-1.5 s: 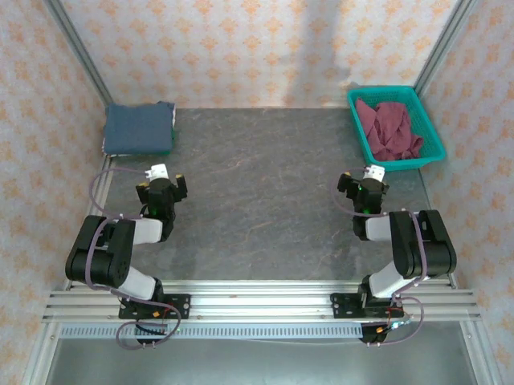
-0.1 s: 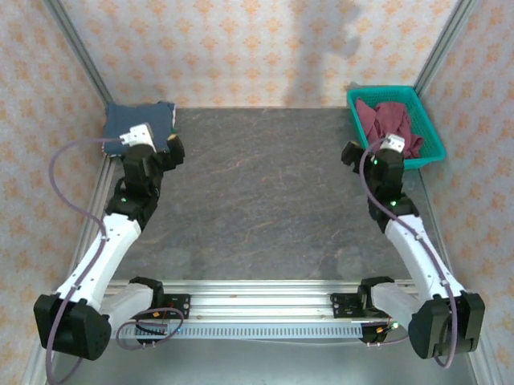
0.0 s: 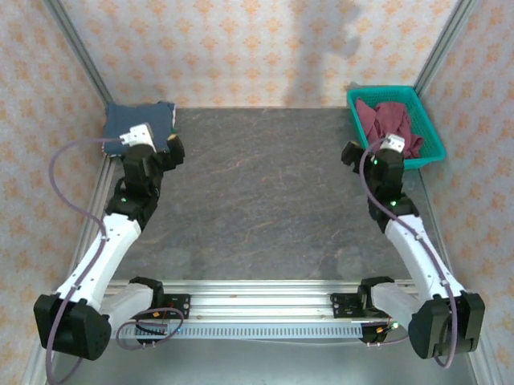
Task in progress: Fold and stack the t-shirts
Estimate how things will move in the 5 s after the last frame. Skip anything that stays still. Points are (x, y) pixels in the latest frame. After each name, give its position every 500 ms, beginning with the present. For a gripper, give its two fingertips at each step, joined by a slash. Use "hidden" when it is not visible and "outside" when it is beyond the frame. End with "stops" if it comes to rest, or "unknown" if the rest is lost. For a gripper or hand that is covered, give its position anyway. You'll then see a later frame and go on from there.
maroon t-shirt: (389, 132) (388, 131) (387, 131) (385, 129) (376, 119) (365, 73) (288, 117) (259, 180) (257, 184) (257, 184) (258, 180)
robot's left gripper: (139, 147)/(171, 138) (194, 123)/(227, 121) (216, 135)/(248, 136) (207, 143)/(239, 142) (205, 136)/(237, 133) (205, 131)/(236, 127) (156, 93)/(190, 82) (155, 181)/(187, 172) (184, 213)/(208, 202) (218, 227)/(233, 220) (231, 221)/(235, 219)
robot's right gripper: (353, 145)/(382, 156) (371, 105)/(391, 122) (371, 130)/(380, 141) (372, 136)/(372, 136) (373, 89)/(373, 89) (378, 2)/(378, 2) outside (292, 184)/(317, 198) (304, 204)/(324, 217) (282, 218)/(294, 226) (280, 219)/(283, 221)

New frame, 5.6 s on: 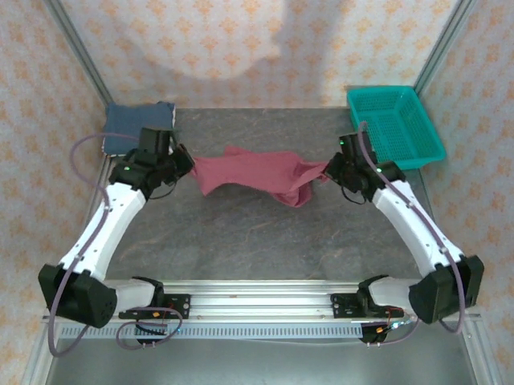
maroon t-shirt: (259, 172) (264, 143) (259, 105) (253, 120) (266, 178) (266, 178) (266, 178) (266, 178) (266, 177) (266, 177) (268, 181)
robot's left gripper: (189, 162)/(189, 162) (167, 104)/(167, 104) (161, 17)/(161, 17) (167, 140)/(167, 140) (157, 240)/(176, 217) (170, 244)/(191, 225) (186, 257)/(203, 242) (199, 259)/(209, 252) (209, 246)/(209, 246) (209, 243)/(209, 243) (194, 242)/(194, 242)
robot's right gripper: (334, 171)/(334, 171) (363, 131)/(363, 131) (366, 52)/(366, 52) (350, 144)/(350, 144) (350, 196)/(367, 219) (347, 211)/(365, 231) (347, 220)/(359, 233) (348, 221)/(359, 232) (348, 221)/(357, 230) (353, 219)/(354, 220) (361, 217)/(361, 217)

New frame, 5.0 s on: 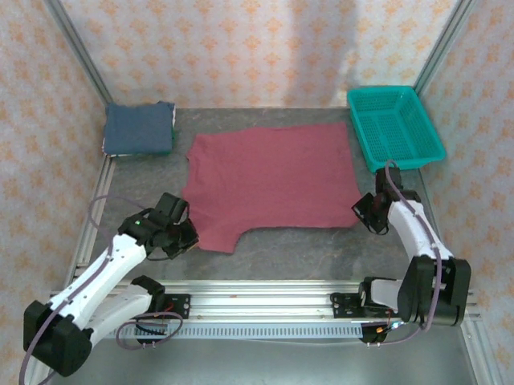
maroon t-shirt: (268, 181) (275, 190) (273, 178) (274, 176) (275, 174) (276, 174) (276, 173) (276, 173) (273, 185) (266, 204) (264, 205)
robot's left gripper: (194, 242)/(194, 242) (195, 232)/(195, 232) (198, 189)/(198, 189) (202, 170)/(202, 170) (210, 156)/(210, 156) (204, 144)/(228, 136) (188, 198)/(206, 189) (193, 208)/(203, 202) (187, 212)/(187, 212) (168, 239)/(182, 233) (199, 229)/(212, 221)
robot's right gripper: (361, 217)/(361, 217) (360, 228)/(360, 228) (358, 196)/(358, 196) (358, 192)/(358, 192) (358, 194)/(358, 194) (352, 168)/(366, 182) (354, 189)/(370, 203) (352, 199)/(360, 206) (359, 214)/(359, 214) (354, 233)/(365, 243) (335, 201)/(357, 217)

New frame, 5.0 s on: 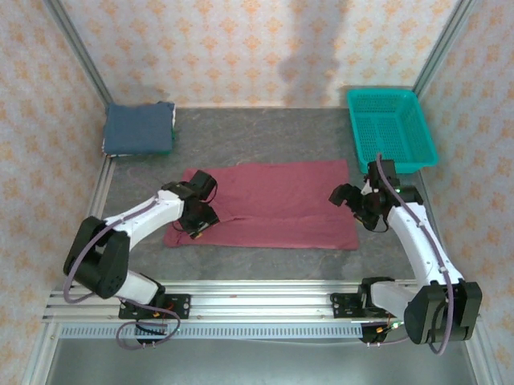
robot's left gripper: (200, 231)/(212, 224) (207, 227)/(215, 220) (213, 213)/(213, 213) (233, 184)/(233, 184) (206, 180)/(229, 172) (186, 223)/(194, 219) (174, 230)/(191, 220) (188, 145)/(209, 141) (185, 161)/(204, 159) (179, 169)/(199, 168) (184, 175)/(198, 173)
robot's right gripper: (334, 201)/(356, 217) (329, 203)/(352, 218) (328, 203)/(351, 218) (326, 202)/(347, 217) (321, 201)/(343, 216) (321, 213)/(333, 218) (324, 217)/(341, 225) (329, 158)/(347, 165) (334, 166)/(350, 170) (342, 161)/(343, 161) (341, 163)/(341, 163)

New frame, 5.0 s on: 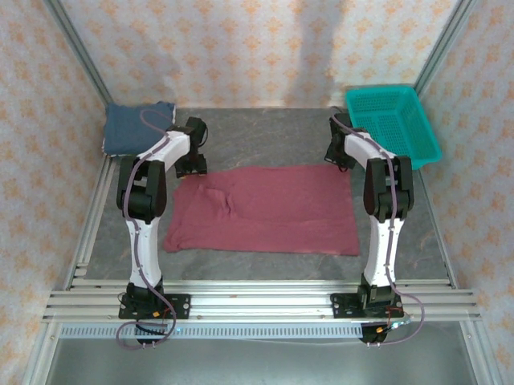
maroon t-shirt: (263, 210) (263, 210) (262, 211) (266, 214) (272, 216) stops
robot's left gripper: (185, 175)/(198, 174) (192, 174)/(192, 174) (196, 178)/(196, 178) (193, 194)/(193, 194) (208, 214)/(208, 214) (184, 207)/(210, 202) (198, 214)/(217, 208) (206, 200)/(222, 199) (215, 200)/(218, 200) (209, 188)/(209, 188) (208, 174)/(208, 174)
robot's right gripper: (341, 163)/(341, 163) (340, 165)/(340, 165) (343, 171)/(343, 171) (336, 170)/(347, 176) (332, 163)/(343, 168) (333, 166)/(345, 172) (329, 172)/(341, 179) (329, 173)/(341, 179) (328, 175)/(340, 181) (326, 160)/(337, 165) (330, 160)/(341, 165)

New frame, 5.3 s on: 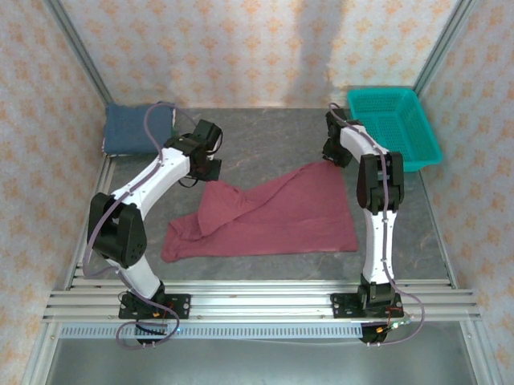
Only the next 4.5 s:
maroon t-shirt: (270, 215) (266, 210) (260, 202) (261, 202) (263, 203) (263, 210) (263, 215) stops
robot's left gripper: (207, 174)/(207, 174) (194, 158)/(194, 158) (192, 130)/(192, 130) (187, 135)/(187, 135) (184, 151)/(184, 151) (177, 169)/(177, 169) (174, 199)/(174, 199) (169, 207)/(169, 207) (152, 217)/(171, 214) (177, 209)/(193, 204)
robot's right gripper: (332, 161)/(340, 164) (338, 161)/(338, 161) (338, 152)/(338, 152) (338, 151)/(338, 151) (341, 154)/(341, 154) (347, 168)/(347, 168) (351, 191)/(351, 191) (353, 203)/(353, 203) (348, 199)/(368, 210) (343, 204)/(359, 212)

